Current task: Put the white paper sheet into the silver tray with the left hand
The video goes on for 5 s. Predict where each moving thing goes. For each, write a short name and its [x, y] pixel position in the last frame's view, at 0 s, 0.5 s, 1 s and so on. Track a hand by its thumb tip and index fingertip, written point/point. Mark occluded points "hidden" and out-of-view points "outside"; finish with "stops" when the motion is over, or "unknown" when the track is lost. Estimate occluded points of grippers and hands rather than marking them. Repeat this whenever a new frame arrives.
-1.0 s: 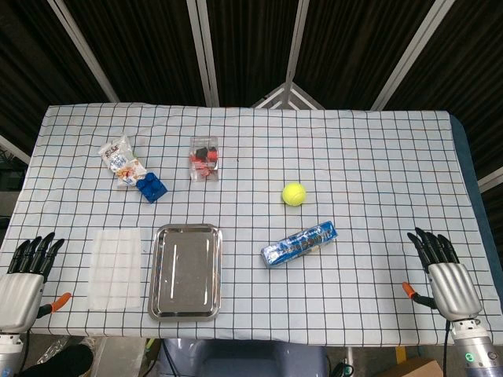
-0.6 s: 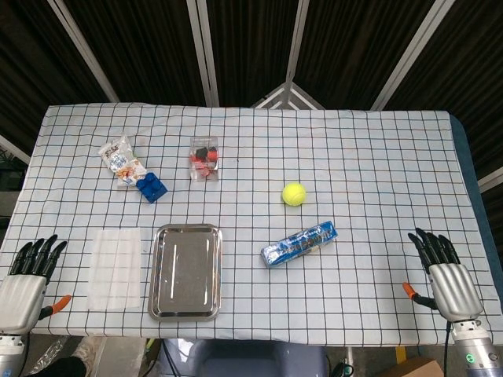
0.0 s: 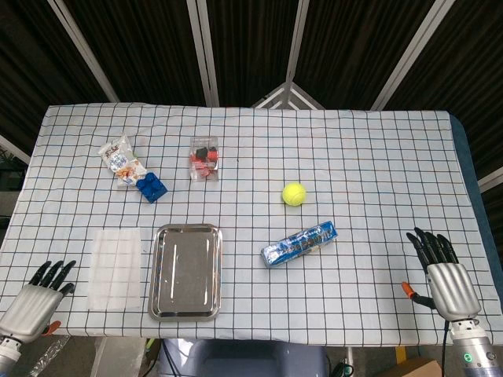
white paper sheet: [115, 269] [115, 269] [115, 269] [122, 262] [123, 260] [126, 256] [143, 251] [165, 268] [161, 269] [167, 265] [183, 268]
left robot hand: [60, 323]/[73, 288] [65, 310]/[82, 276] [83, 308]/[101, 276] [100, 297]/[114, 280] [107, 291]/[118, 282] [112, 283]/[119, 273] [127, 256]/[133, 247] [157, 278]/[166, 269] [165, 294]/[174, 285] [172, 276]/[182, 266] [185, 286]/[194, 276]

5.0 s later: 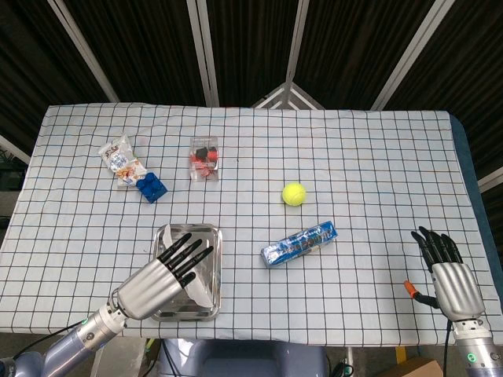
left robot hand: [185, 286]/[194, 276] [171, 308]/[178, 292] [159, 308]/[177, 288] [155, 300]/[181, 272] [155, 294]/[178, 265] [162, 295]/[185, 266] [168, 296]/[192, 267] [171, 296]/[195, 267] [169, 295]/[192, 265] [174, 295]/[197, 265] [169, 293]/[194, 262]

